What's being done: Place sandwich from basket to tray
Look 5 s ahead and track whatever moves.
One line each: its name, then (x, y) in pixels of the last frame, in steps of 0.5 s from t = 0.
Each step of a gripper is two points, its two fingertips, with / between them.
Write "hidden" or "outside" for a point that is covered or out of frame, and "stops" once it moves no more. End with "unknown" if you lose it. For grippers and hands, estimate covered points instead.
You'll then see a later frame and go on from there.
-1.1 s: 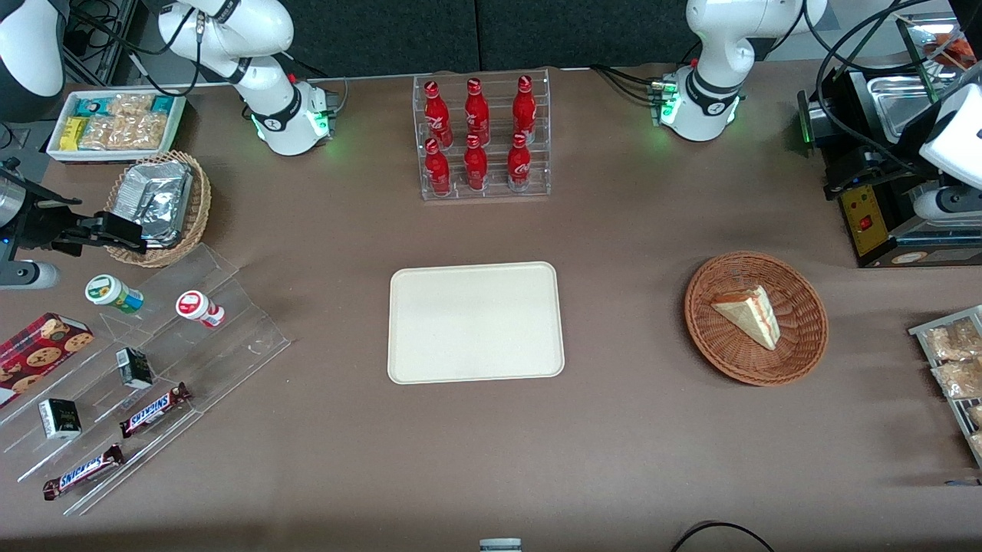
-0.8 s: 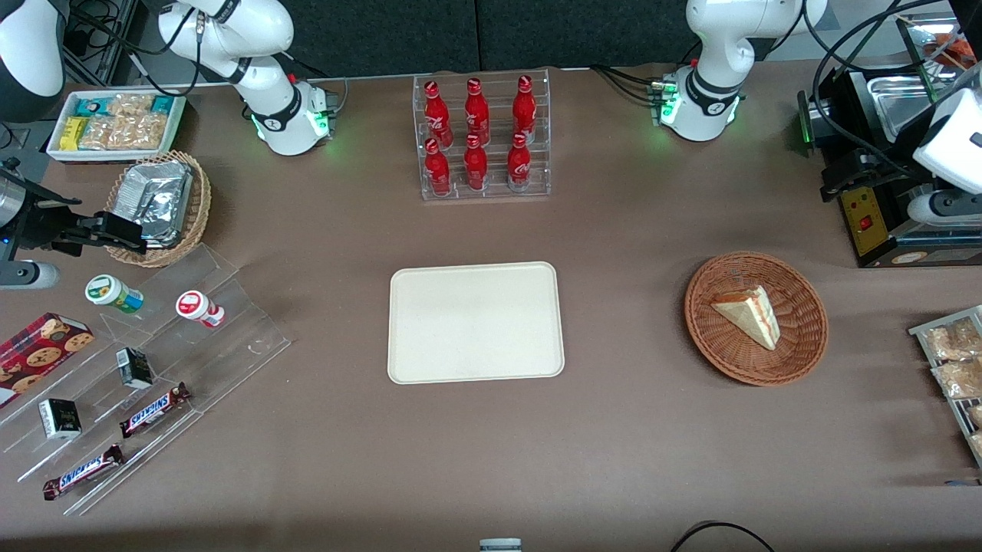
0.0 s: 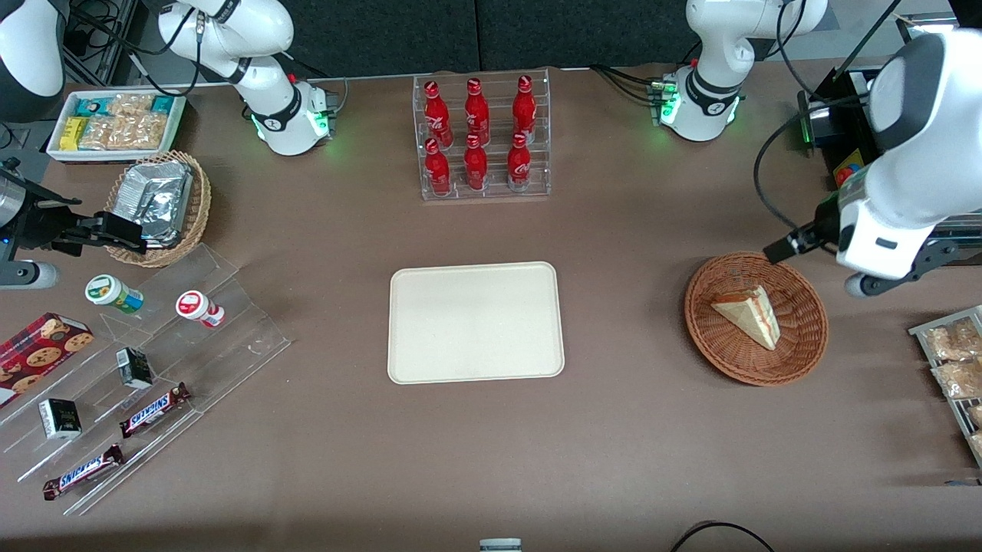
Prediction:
triangular sandwich: (750, 316) (750, 316) (750, 316) (750, 316) (750, 316) (750, 316) (750, 317) (741, 317) (694, 297) (587, 320) (522, 321)
gripper: (771, 256)/(820, 232) (757, 292)/(792, 260) (765, 298)/(790, 266) (761, 307)/(784, 276) (748, 312)/(770, 283) (742, 314)/(763, 286) (744, 309)/(751, 299) (744, 303)/(749, 298) (683, 273)/(690, 269) (572, 291)/(578, 288) (513, 297)/(519, 295)

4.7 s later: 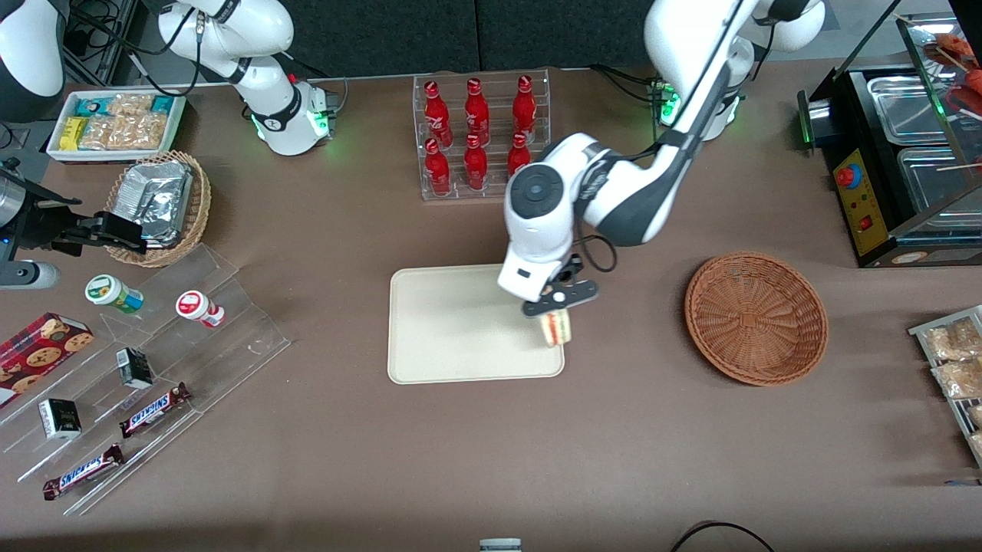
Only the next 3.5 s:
triangular sandwich: (554, 320) (505, 322) stops
gripper: (545, 291)/(551, 289) (498, 293)/(504, 292) (498, 301)/(504, 300) (494, 304)/(513, 302) (506, 310)/(551, 299) (584, 284)/(635, 261) (727, 252)/(785, 224) (830, 194)/(894, 179)

